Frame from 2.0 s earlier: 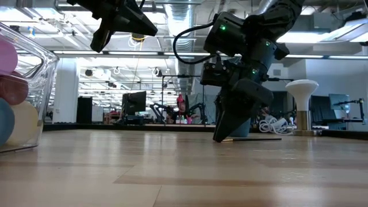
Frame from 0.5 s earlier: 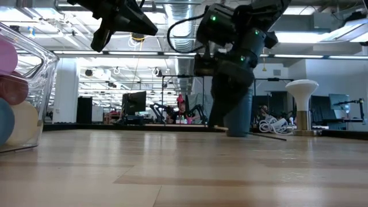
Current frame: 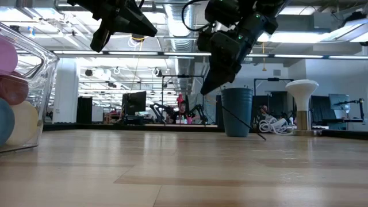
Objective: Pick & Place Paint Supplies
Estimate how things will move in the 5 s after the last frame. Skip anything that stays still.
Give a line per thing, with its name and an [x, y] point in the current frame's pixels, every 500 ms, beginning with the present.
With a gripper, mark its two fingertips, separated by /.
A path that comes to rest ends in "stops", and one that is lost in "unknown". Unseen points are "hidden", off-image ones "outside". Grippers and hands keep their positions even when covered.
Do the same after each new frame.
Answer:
thin black paintbrush: [235, 117] [228, 110] [220, 103] [217, 90] [221, 69] [228, 59] [232, 73] [230, 82] [230, 92] [232, 96] [234, 100]
robot's right gripper: [202, 95]/[202, 95] [200, 80]/[200, 80] [200, 78]/[200, 78] [202, 63]/[202, 63] [213, 39]/[213, 39] [222, 30]/[222, 30] [224, 45]/[224, 45] [223, 53]/[223, 53] [226, 65]/[226, 65] [232, 72]/[232, 72] [234, 74]/[234, 74]

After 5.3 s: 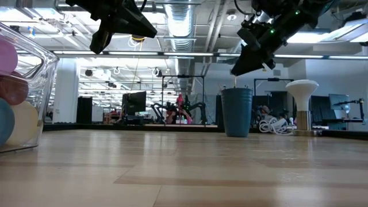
robot's left gripper: [155, 34]/[155, 34] [155, 34]/[155, 34] [158, 40]/[158, 40] [164, 47]/[164, 47] [166, 47]/[166, 47] stops
robot's right gripper: [232, 73]/[234, 74] [219, 49]/[227, 56] [213, 12]/[220, 23] outside outside outside outside outside/[273, 18] [294, 1]/[288, 19] [290, 19]/[286, 33] [287, 32]/[285, 45]

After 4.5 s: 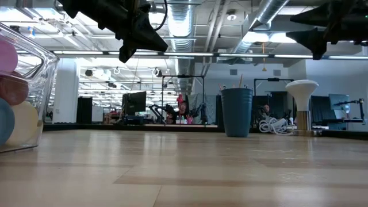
robot's left gripper: [167, 49]/[167, 49] [167, 49]/[167, 49] [161, 57]/[161, 57] [162, 55]/[162, 55] [163, 16]/[163, 16] outside [101, 23]/[101, 23] [96, 30]/[96, 30] stops
robot's right gripper: [290, 19]/[286, 33] [287, 32]/[285, 45] [285, 41]/[281, 53] [280, 53]/[279, 66] stops

